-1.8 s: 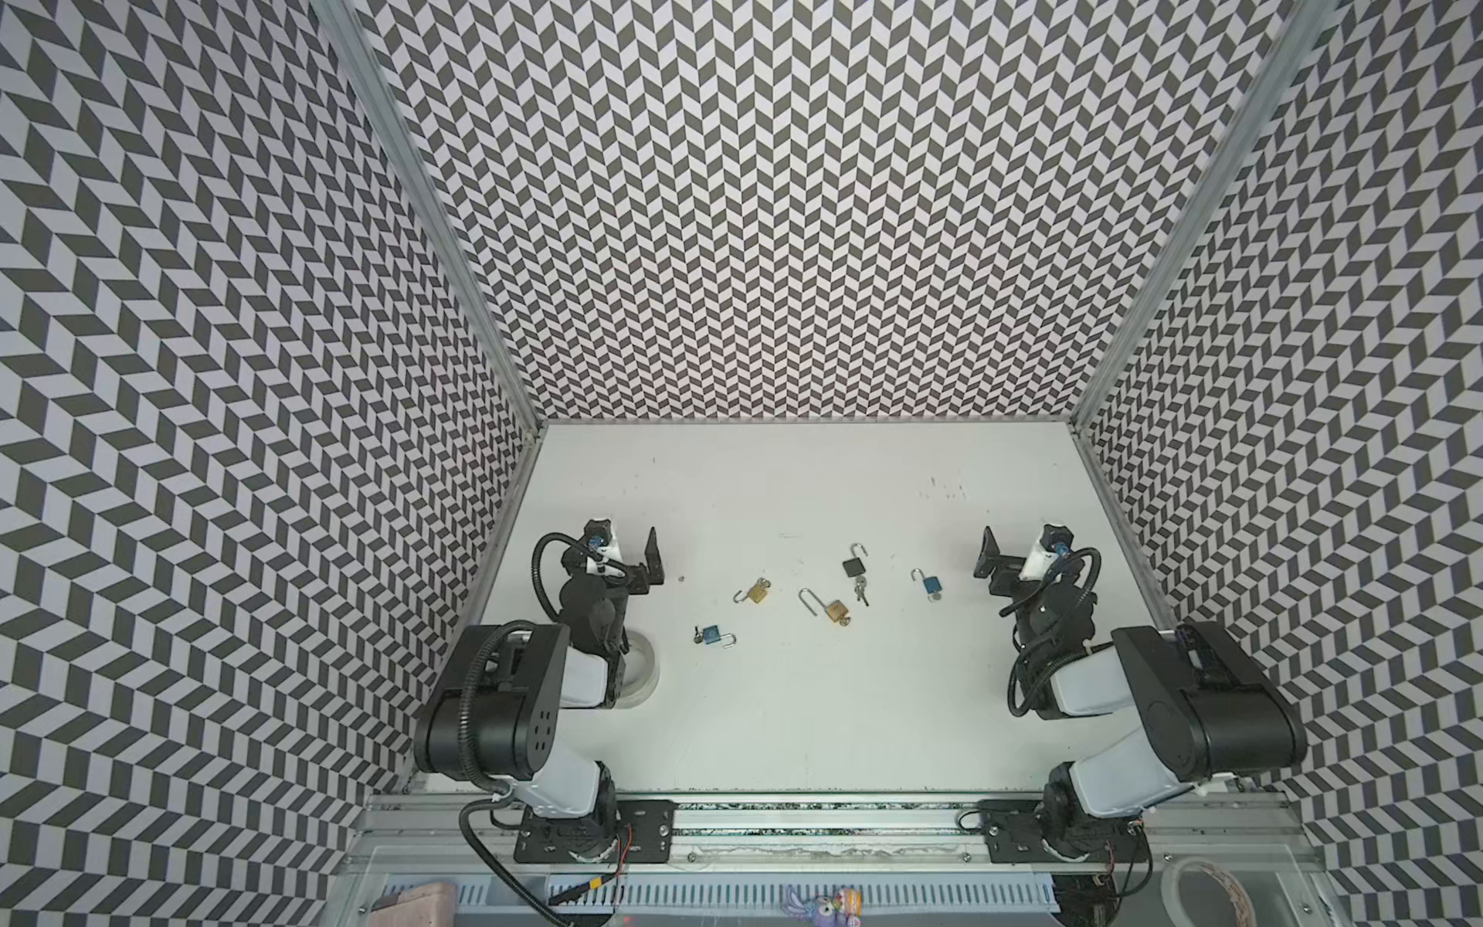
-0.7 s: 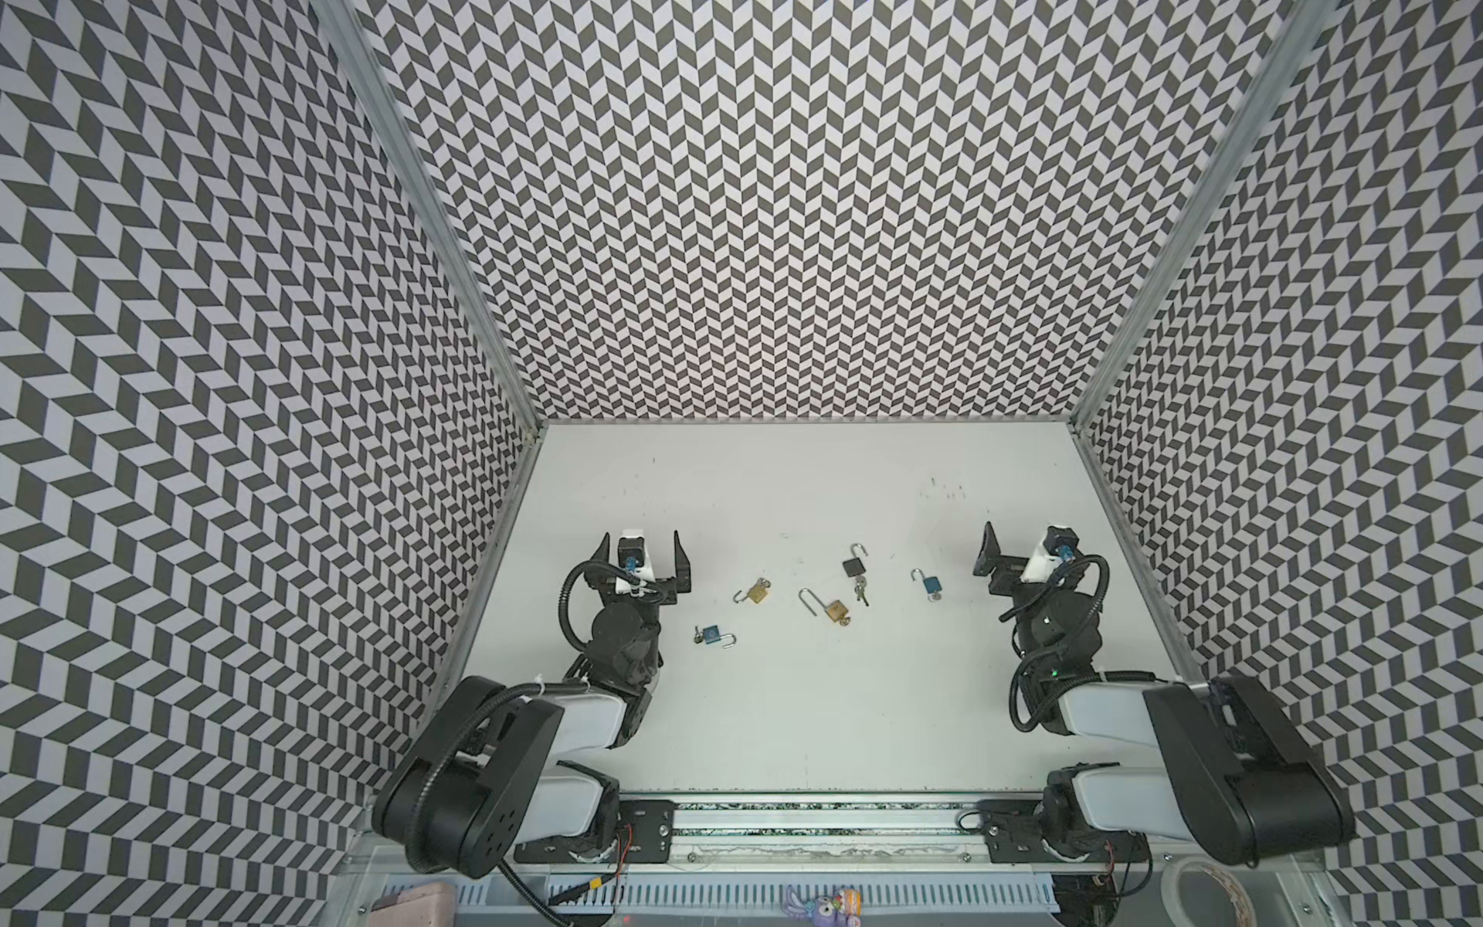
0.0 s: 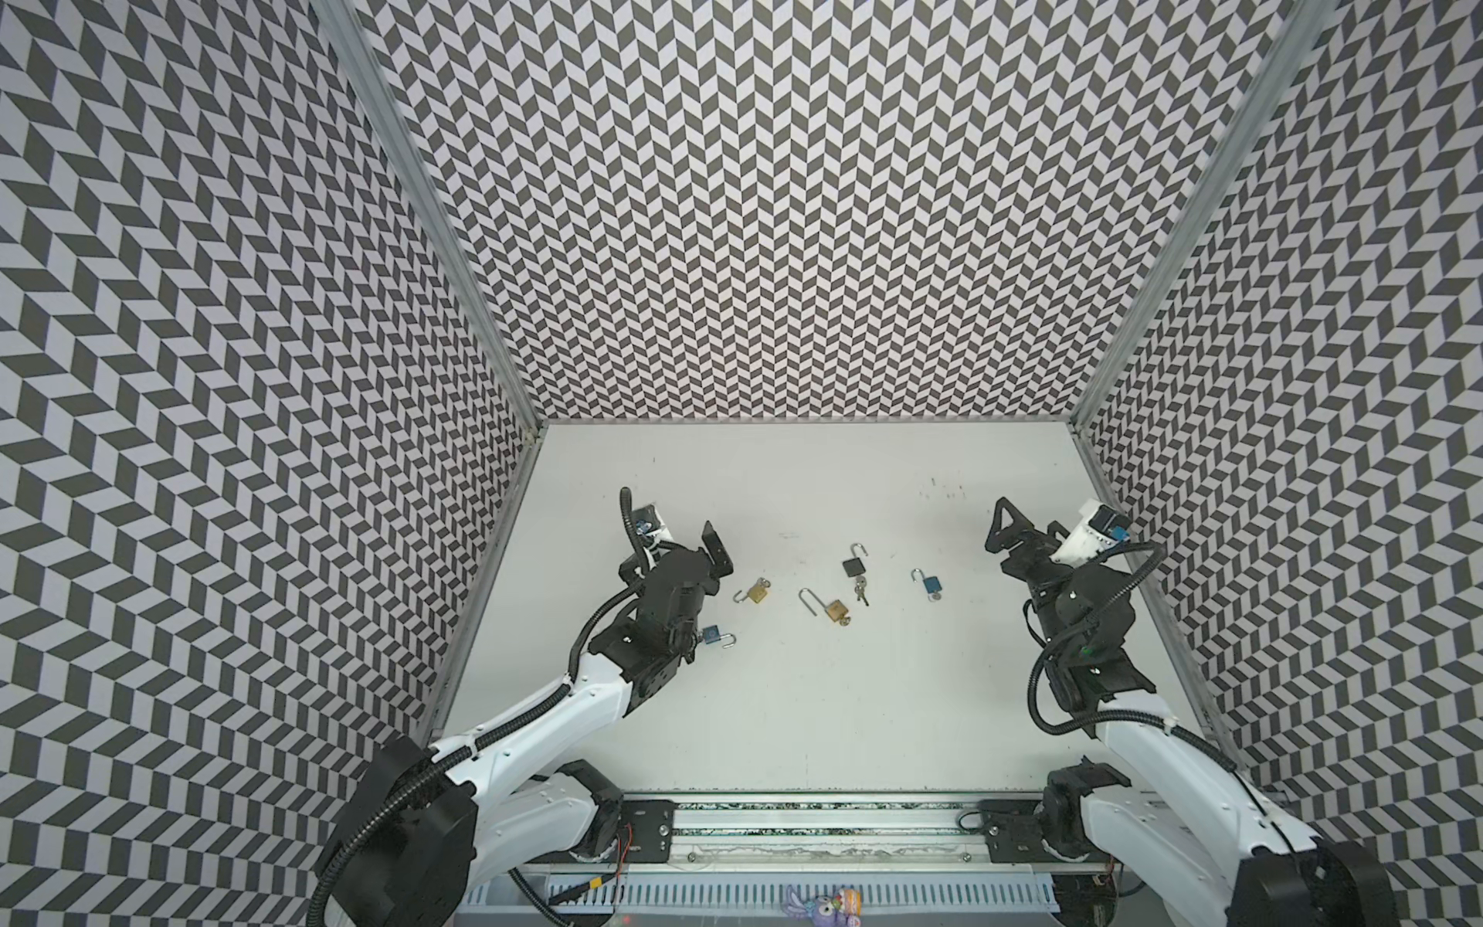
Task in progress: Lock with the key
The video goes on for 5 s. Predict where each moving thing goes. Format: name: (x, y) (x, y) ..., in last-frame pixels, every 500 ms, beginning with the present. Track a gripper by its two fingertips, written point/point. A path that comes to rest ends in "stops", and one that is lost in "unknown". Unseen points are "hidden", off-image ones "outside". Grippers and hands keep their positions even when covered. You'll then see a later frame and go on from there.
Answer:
long-shackle brass padlock: (827, 605) (827, 605) (827, 605) (827, 605) (827, 605) (826, 606) (817, 604) (802, 603) (794, 612) (799, 607) (804, 601)
left gripper: (653, 531)/(709, 521) (755, 561)/(774, 556) (721, 552)/(741, 542) (721, 548)/(741, 540) (721, 545)/(740, 537) (721, 542)/(739, 535) (743, 546)/(750, 549) (786, 562)/(778, 576) (801, 570)/(795, 581) stops
right gripper: (1001, 498)/(1043, 528) (908, 528)/(922, 565) (839, 598)/(853, 621) (833, 602)/(848, 626) (827, 606)/(843, 631) (823, 610)/(838, 634) (821, 607)/(830, 624) (811, 603)/(813, 616) (804, 605)/(804, 620) (808, 600)/(808, 616) (813, 594)/(813, 612)

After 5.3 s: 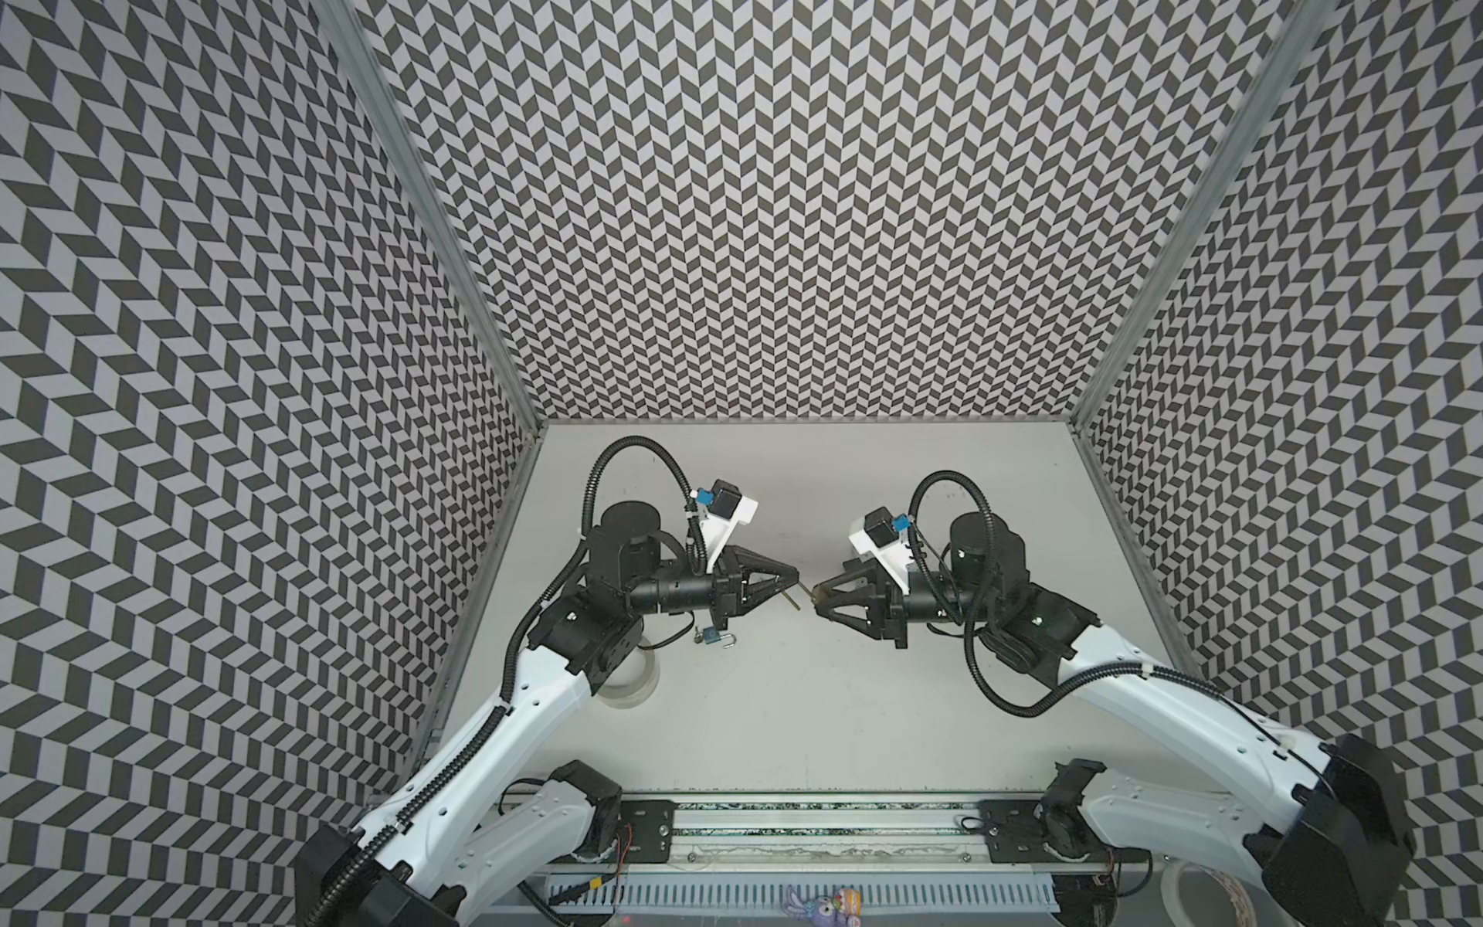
long-shackle brass padlock: (806, 598) (809, 583) (813, 569) (816, 554) (816, 554) (816, 554) (818, 550) (833, 533) (849, 522) (850, 535) (852, 549)
small brass key: hidden hidden hidden (843, 570) hidden hidden hidden hidden hidden hidden (885, 559)
left gripper: (799, 572)/(797, 579) (799, 558)/(797, 565) (799, 543)/(797, 552) (799, 528)/(797, 538) (800, 528)/(798, 538) (801, 528)/(799, 538) (799, 514)/(801, 533) (785, 483)/(799, 514) (778, 476)/(798, 505) (799, 503)/(812, 526) (821, 529)/(826, 548)
right gripper: (816, 591)/(816, 610) (826, 566)/(823, 600) (837, 542)/(830, 591) (848, 517)/(837, 582) (839, 530)/(832, 576) (831, 544)/(827, 570) (828, 546)/(825, 564) (843, 531)/(839, 548) (865, 521)/(861, 538) (865, 533)/(863, 549) (866, 545)/(866, 561)

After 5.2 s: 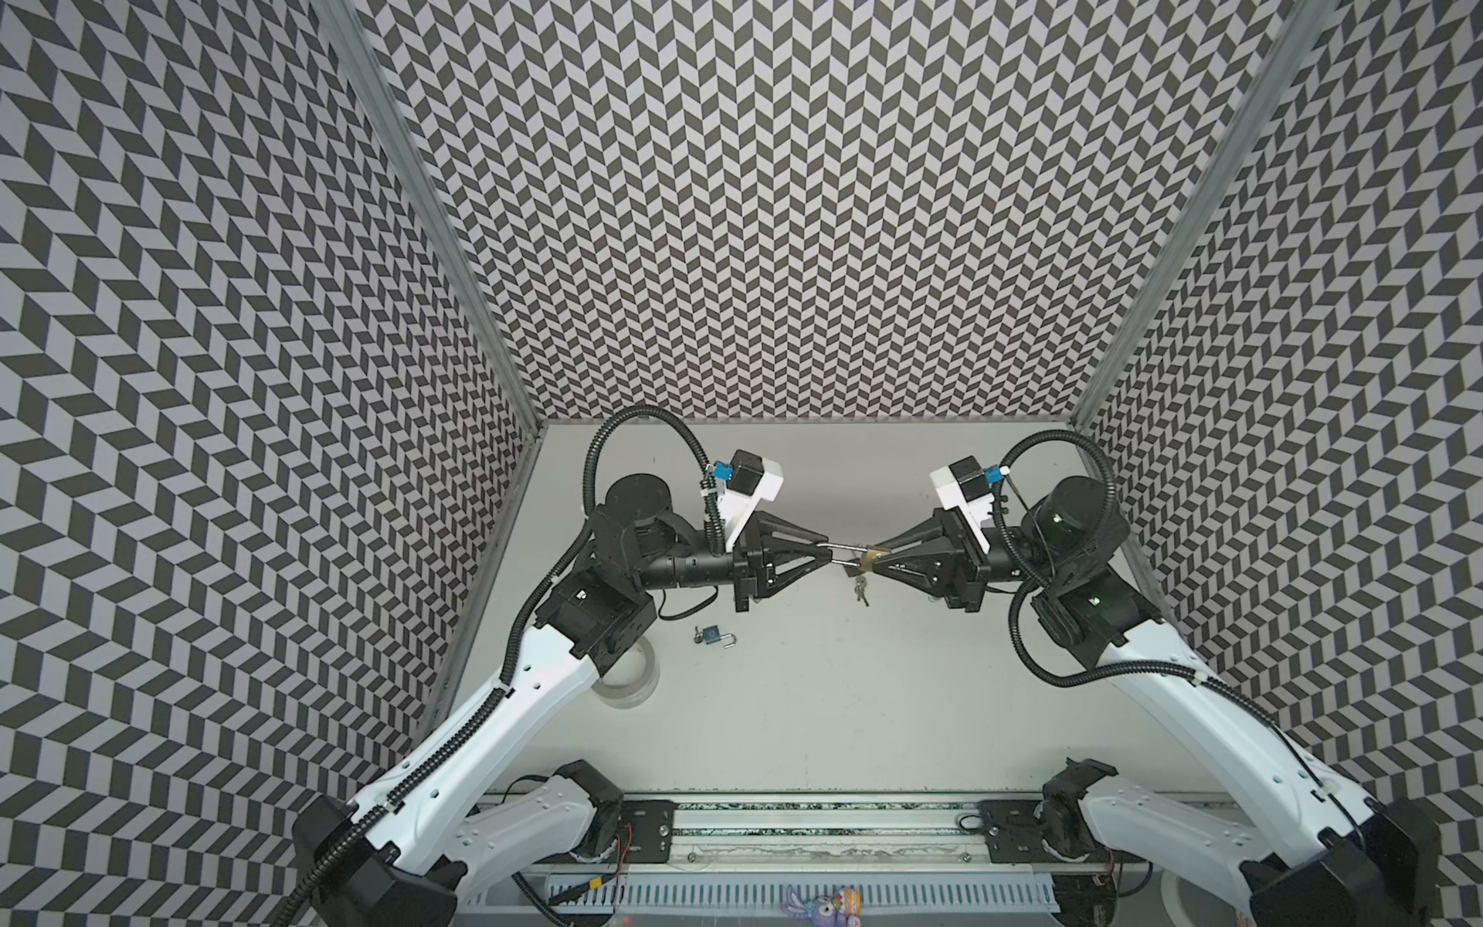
long-shackle brass padlock: (853, 554) (853, 554) (848, 559) (832, 551) (825, 548) (830, 552) (833, 553) (834, 554) (833, 554) (824, 543) (825, 521)
small brass key: (885, 559) (885, 559) (869, 572) (854, 565) (848, 562) (853, 565) (857, 567) (857, 568) (856, 568) (849, 565) (874, 546)
left gripper: (830, 540)/(832, 556) (832, 547)/(832, 556) (843, 538)/(841, 547) (816, 530)/(815, 538) (804, 527)/(804, 534) (809, 528)/(809, 535) (814, 530)/(814, 539) (816, 531)/(816, 540) (816, 531)/(814, 540) (806, 520)/(805, 529) (813, 498)/(813, 508)

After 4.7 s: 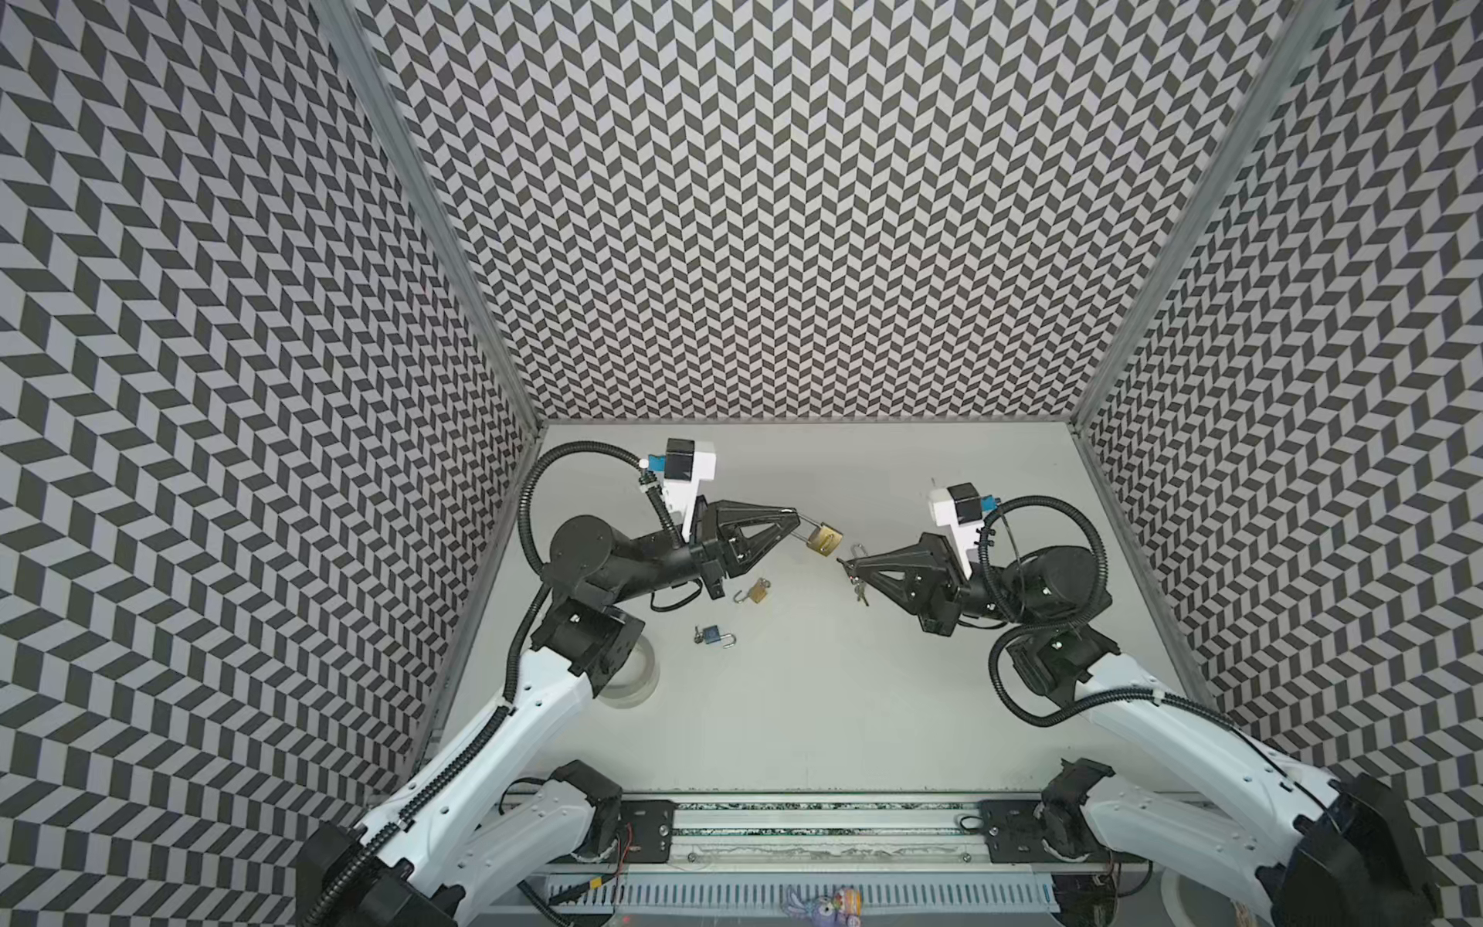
long-shackle brass padlock: (818, 535) (830, 512) (828, 563) (820, 590) stops
small brass key: (846, 563) (892, 535) (909, 542) (910, 549) (909, 555) (913, 562) (904, 570) (875, 580) (847, 591) (832, 598) (832, 600)
left gripper: (799, 512)/(799, 521) (823, 489)/(823, 498) (833, 544)/(826, 551) (830, 570)/(820, 577) (822, 564)/(812, 572) (818, 549)/(806, 559) (807, 541)/(794, 554) (787, 544)/(776, 562) (767, 546)/(757, 569) stops
right gripper: (850, 561)/(850, 568) (897, 535)/(894, 542) (915, 542)/(913, 549) (915, 549)/(913, 556) (914, 556)/(911, 563) (919, 563)/(917, 570) (910, 572)/(908, 579) (879, 582)/(879, 590) (847, 591)/(849, 600) (832, 593)/(832, 606) (832, 590)/(834, 610)

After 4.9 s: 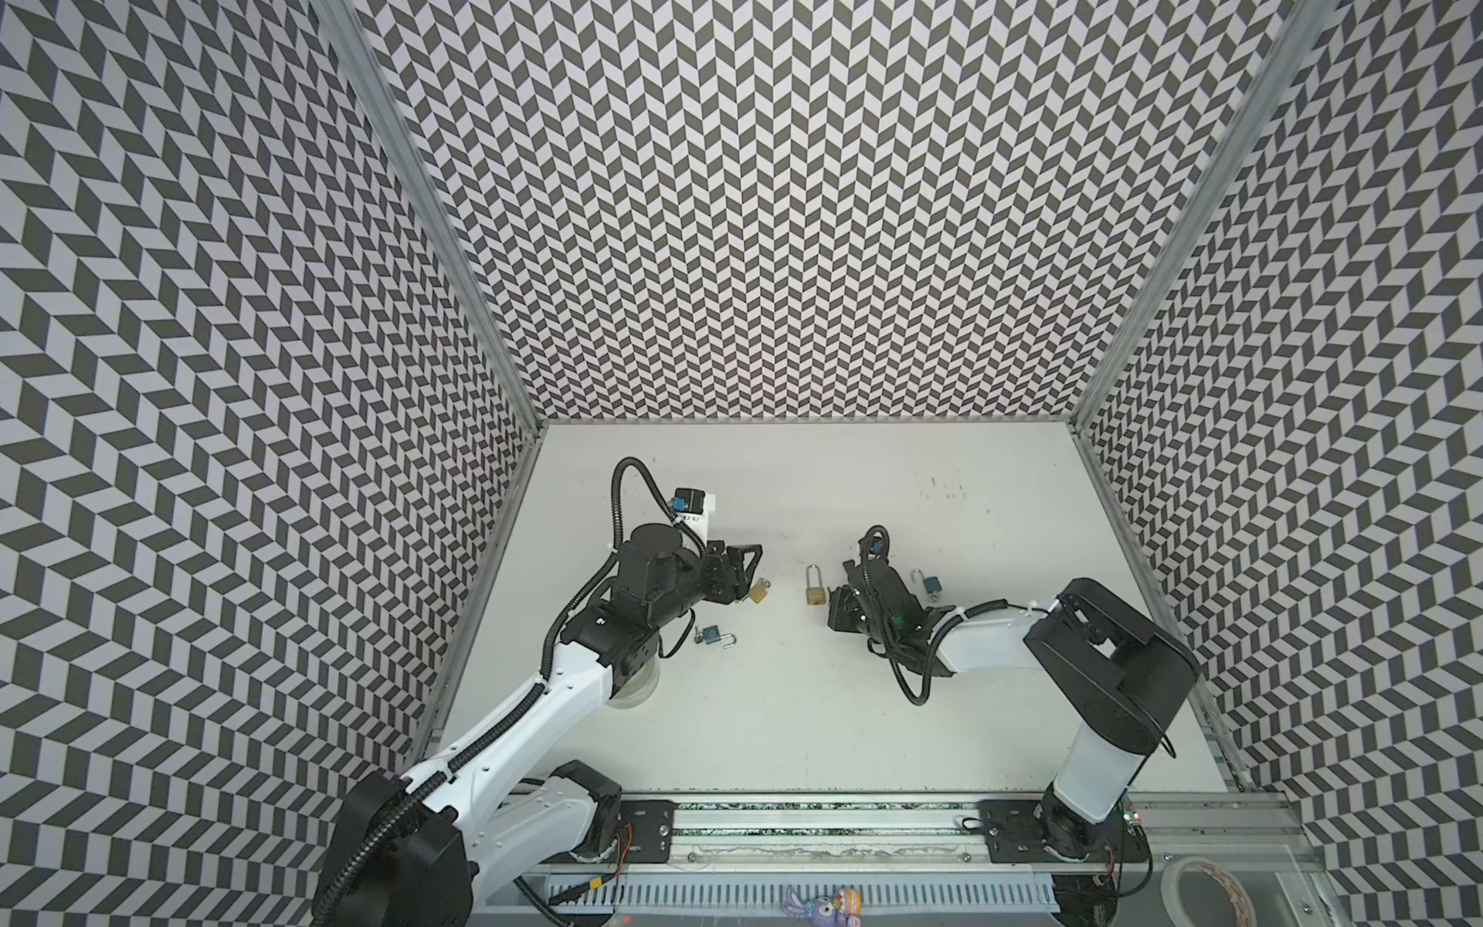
black padlock: (855, 563) (855, 563) (855, 563) (855, 563) (855, 563) hidden (850, 531) (845, 546) (841, 564) (850, 559) (858, 553)
left gripper: (762, 547)/(753, 570) (767, 549)/(758, 572) (779, 548)/(767, 574) (785, 545)/(772, 573) (778, 543)/(766, 571) (769, 536)/(763, 560) (743, 481)/(766, 496) (779, 478)/(806, 502) (842, 506)/(856, 545) (847, 521)/(852, 547) (850, 532)/(848, 549)
right gripper: (832, 593)/(832, 612) (834, 575)/(843, 603) (838, 567)/(849, 595) (841, 561)/(854, 587) (844, 561)/(857, 578) (848, 558)/(856, 572) (848, 542)/(847, 556) (843, 547)/(841, 567) (838, 562)/(841, 589) (848, 553)/(850, 581) (856, 546)/(858, 574)

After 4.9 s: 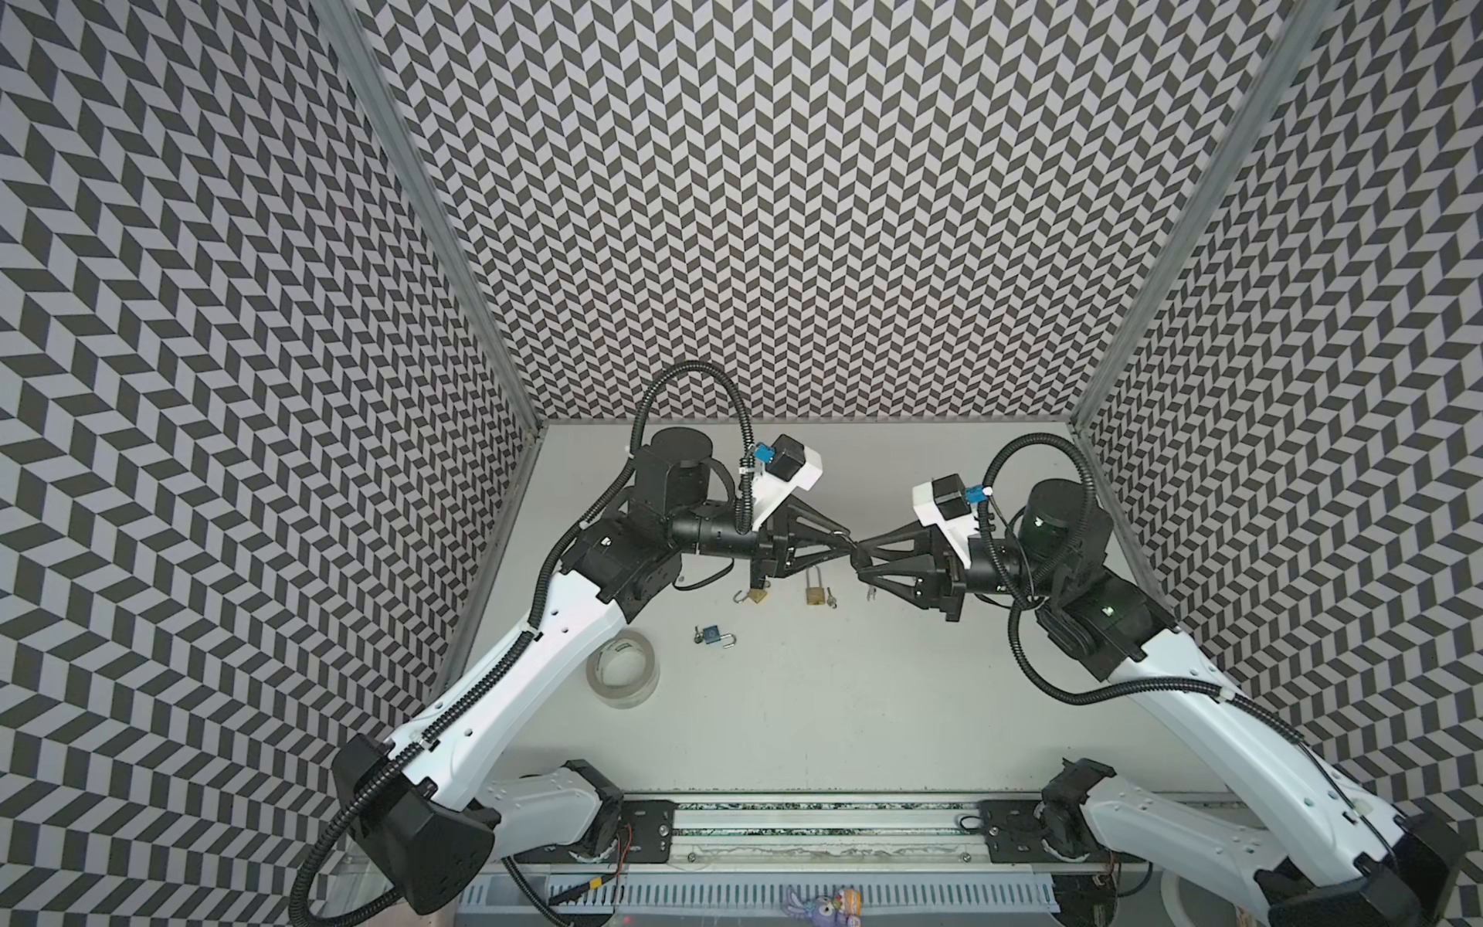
black padlock: (857, 554) (862, 547) (862, 547) (862, 549) (844, 527) (845, 508) (845, 505) (843, 505) (843, 508) (837, 517) (851, 522)
silver keys on ring: (871, 584) (878, 582) (878, 582) (878, 582) (864, 560) (870, 538) (870, 541) (869, 545) hidden hidden hidden
left gripper: (850, 533)/(848, 549) (846, 528)/(848, 545) (848, 526)/(850, 545) (854, 532)/(852, 543) (837, 511)/(835, 522) (834, 493)/(832, 503) (833, 492)/(831, 502) (832, 494)/(830, 503) (832, 492)/(830, 502) (827, 471)/(832, 496) (822, 472)/(834, 503)
right gripper: (855, 547)/(857, 575) (862, 542)/(864, 570) (862, 542)/(864, 572) (862, 542)/(864, 572) (888, 504)/(882, 548) (878, 474)/(879, 531) (862, 482)/(864, 530) (847, 494)/(848, 531) (841, 501)/(834, 517) (838, 508)/(831, 524) (852, 515)/(849, 531)

